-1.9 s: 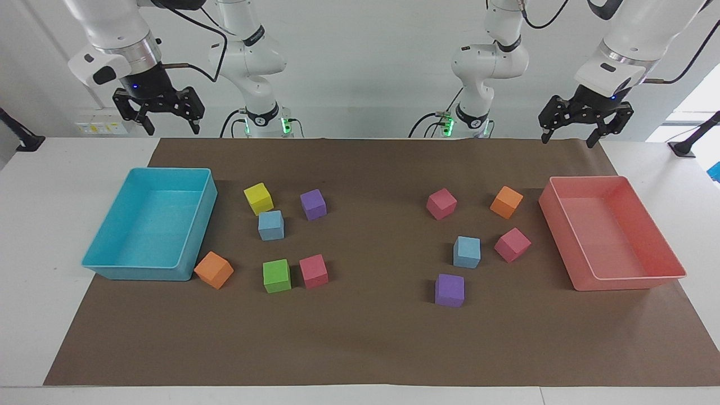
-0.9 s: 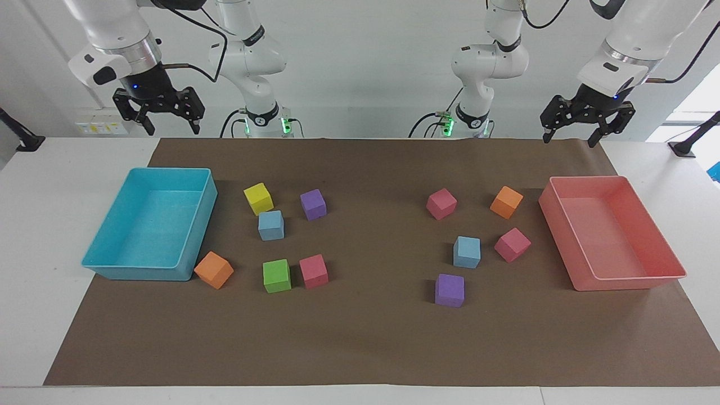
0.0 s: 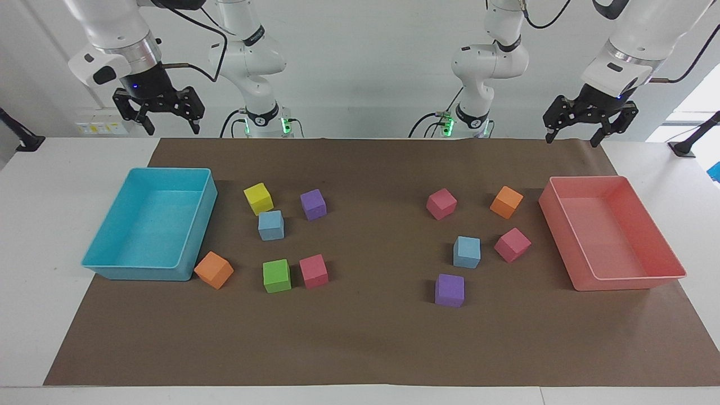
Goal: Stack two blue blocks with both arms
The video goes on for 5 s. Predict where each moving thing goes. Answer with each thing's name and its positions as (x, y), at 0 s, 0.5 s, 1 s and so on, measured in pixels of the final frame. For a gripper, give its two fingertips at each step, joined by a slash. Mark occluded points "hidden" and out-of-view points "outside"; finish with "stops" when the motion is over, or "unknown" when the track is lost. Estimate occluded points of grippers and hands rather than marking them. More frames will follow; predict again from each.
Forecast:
blue block: (271, 225) (271, 225) (271, 225) (271, 225) (271, 225) (271, 225) (271, 226) (271, 227) (271, 225) (274, 210) (316, 209)
robot's left gripper: (552, 140)/(594, 143) (552, 140)/(593, 143) (550, 140)/(592, 143) (548, 140)/(590, 143) (546, 140)/(588, 144) (543, 140)/(585, 144) (541, 140)/(583, 144) (536, 147)/(578, 153) (514, 171)/(555, 178) (503, 192)/(541, 198) (486, 219)/(522, 226)
robot's right gripper: (153, 132)/(195, 131) (152, 128)/(194, 128) (190, 168)/(230, 164) (229, 214)/(264, 209) (247, 224)/(278, 219) (250, 226)/(280, 222) (254, 229)/(283, 225) (259, 228)/(285, 225) (264, 229)/(283, 226) (260, 207)/(281, 203) (305, 209)/(326, 207)

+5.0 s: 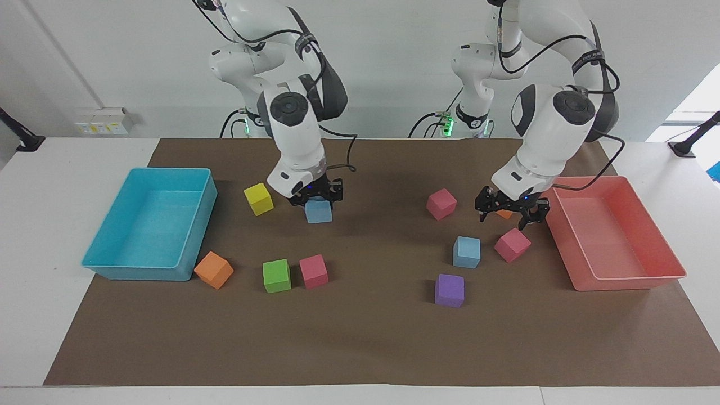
blue block: (318, 209) (360, 223) (377, 227) stops
blue block: (467, 252) (467, 252) (467, 252) (467, 252) (467, 252) (467, 252) (467, 252) (470, 251) (469, 239) (429, 224) (400, 216)
robot's left gripper: (485, 220)/(521, 227) (474, 237)/(508, 244) (466, 244)/(500, 250) (461, 250)/(493, 255) (454, 249)/(485, 255) (453, 249)/(484, 255) (454, 249)/(480, 253) (459, 250)/(478, 253) (460, 234)/(480, 236) (418, 222)/(437, 224) (390, 214)/(409, 215)
robot's right gripper: (307, 209)/(328, 207) (351, 223)/(372, 222) (368, 228)/(388, 227) (369, 230)/(388, 230) (367, 231)/(385, 231) (362, 229)/(391, 228) (361, 225)/(392, 223) (338, 218)/(371, 217) (313, 219)/(345, 214) (319, 226)/(344, 217) (340, 226)/(343, 225)

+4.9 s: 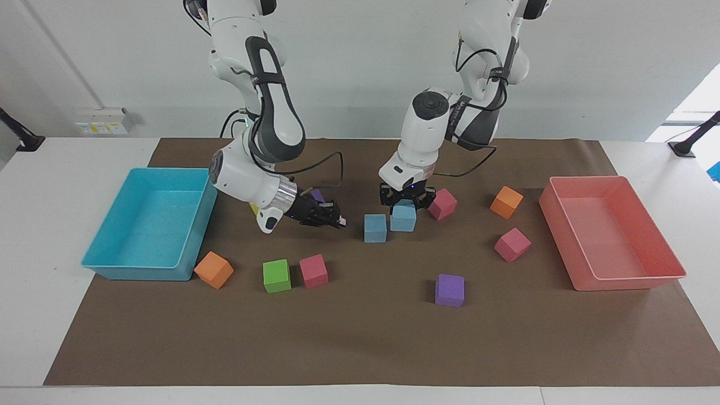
blue block: (403, 216) (381, 215) stops
robot's left gripper: (393, 214)/(412, 216) (371, 213)/(391, 214) stops

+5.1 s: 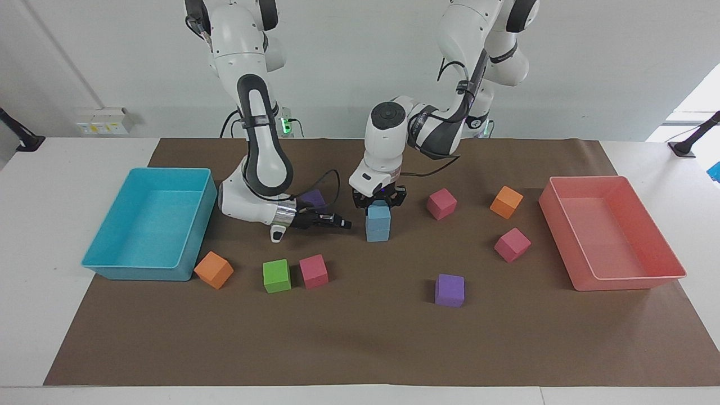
robot's left gripper: (368, 215)/(386, 214) (368, 215)/(387, 214) (367, 215)/(388, 213) (365, 214)/(390, 213) (366, 207)/(397, 206) (403, 190)/(436, 190) (465, 175)/(501, 176) (514, 166)/(553, 169) (533, 162)/(575, 165) (530, 153)/(573, 156) (525, 142)/(567, 146)
robot's right gripper: (349, 226)/(349, 226) (349, 226)/(349, 226) (349, 226)/(349, 226) (349, 226)/(349, 226) (349, 226)/(349, 226) (348, 225)/(348, 225) (326, 229)/(327, 229) (288, 230)/(302, 226) (230, 222)/(263, 217) (198, 198)/(231, 202) (169, 180)/(202, 185)

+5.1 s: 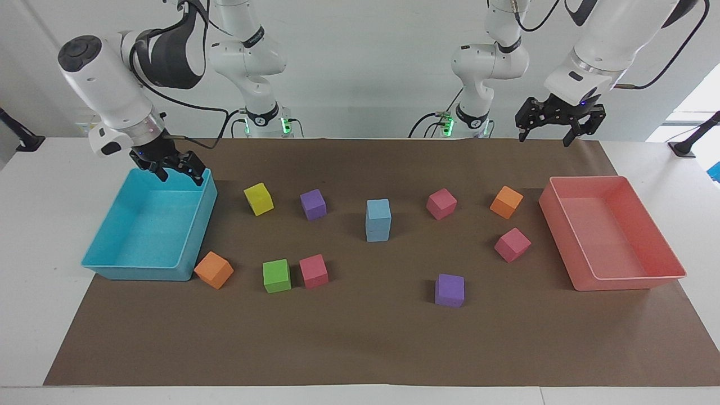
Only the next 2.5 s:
robot's right gripper: (166, 179)/(199, 183) (151, 153)/(189, 156) (135, 127)/(178, 130) (152, 123)/(195, 125) stops

